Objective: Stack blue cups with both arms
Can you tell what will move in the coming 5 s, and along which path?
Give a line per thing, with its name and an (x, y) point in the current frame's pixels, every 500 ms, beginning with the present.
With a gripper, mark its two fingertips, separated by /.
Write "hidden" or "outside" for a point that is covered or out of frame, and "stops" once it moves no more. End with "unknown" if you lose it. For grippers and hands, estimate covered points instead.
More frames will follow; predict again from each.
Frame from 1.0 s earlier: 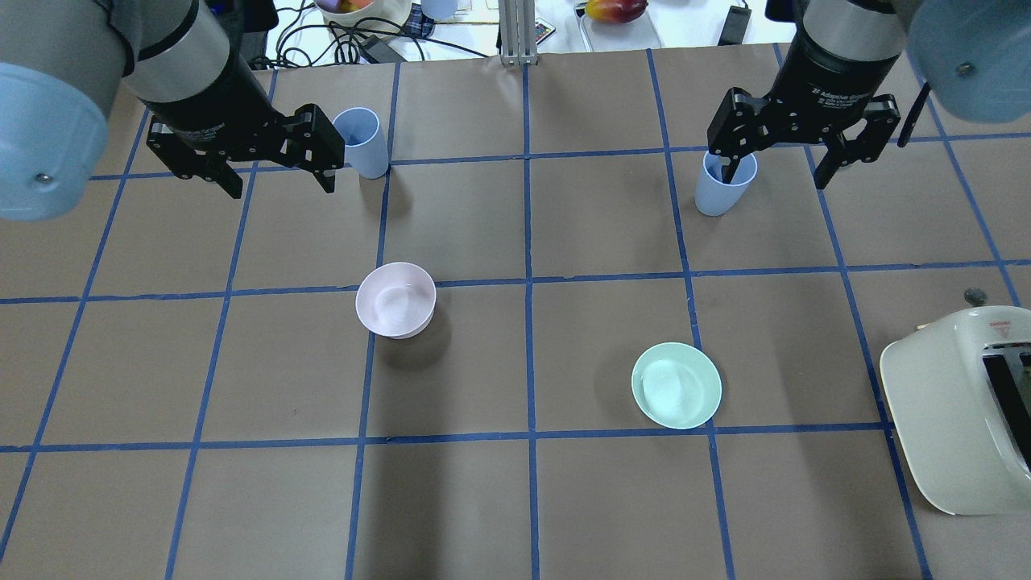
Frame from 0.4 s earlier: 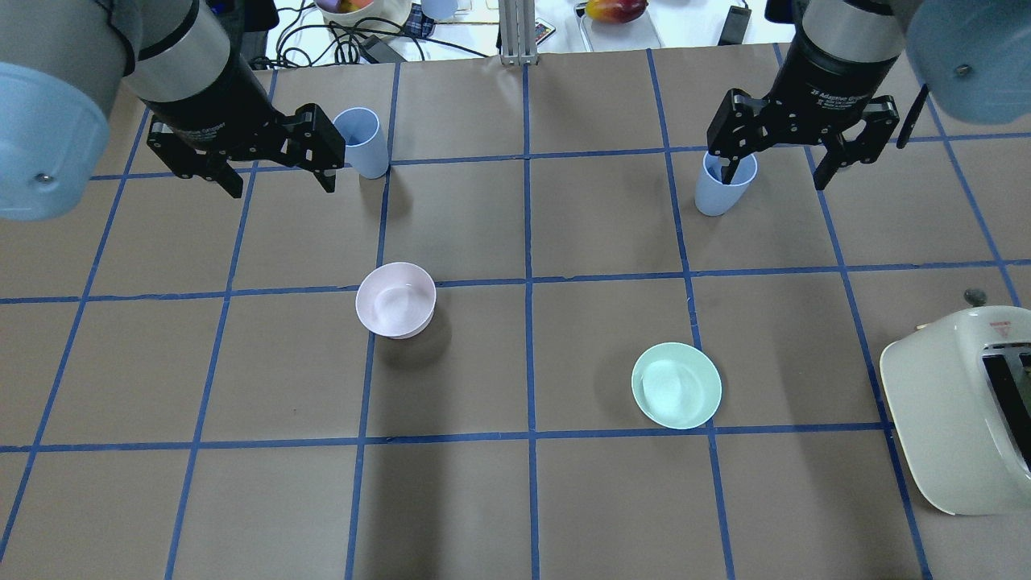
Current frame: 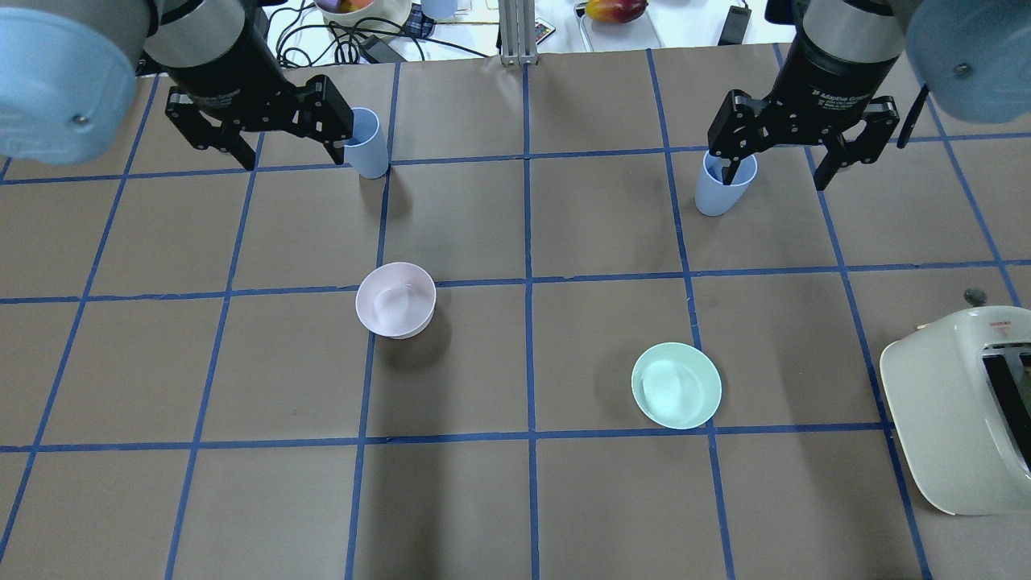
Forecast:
blue cup: (362, 143) (362, 143) (362, 143) (362, 143) (398, 147) (449, 152) (501, 158) (527, 168) stops
blue cup: (725, 179) (725, 179) (725, 179) (725, 179) (725, 179) (725, 179) (725, 179) (723, 169) (717, 141) (669, 119) (581, 123)
robot's left gripper: (259, 162)/(339, 156) (307, 94)/(373, 93) (338, 108)/(393, 110) (350, 122)/(397, 126) (379, 127)/(383, 127) (442, 124)/(444, 124) (527, 134)/(529, 135) (537, 155)/(554, 156) (461, 128)/(527, 129) (342, 184)/(432, 184) (300, 237)/(390, 231)
robot's right gripper: (728, 179)/(812, 184) (735, 173)/(819, 180) (744, 162)/(826, 169) (737, 137)/(812, 144) (732, 109)/(798, 114) (735, 134)/(794, 137) (727, 174)/(784, 179) (746, 186)/(763, 187) (759, 155)/(762, 155) (699, 115)/(702, 116) (590, 129)/(593, 129)

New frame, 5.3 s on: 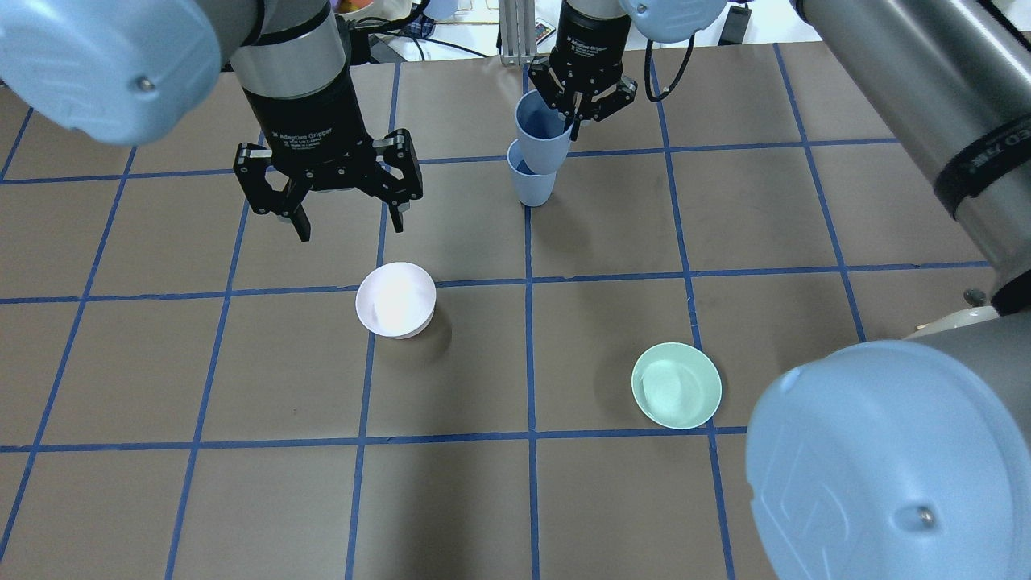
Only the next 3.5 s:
blue cup: (543, 130) (539, 135) (535, 140) (534, 144) (534, 149) stops
robot's left gripper: (313, 234)/(397, 225) (318, 197)/(399, 186) (300, 198)/(381, 187) (291, 197)/(373, 187) stops
robot's right gripper: (571, 135)/(574, 136) (562, 136)/(565, 136) (559, 141)/(562, 142) (557, 141)/(560, 142) (547, 128)/(569, 135) (567, 98)/(627, 115) (644, 108)/(715, 117) (709, 154)/(789, 158)

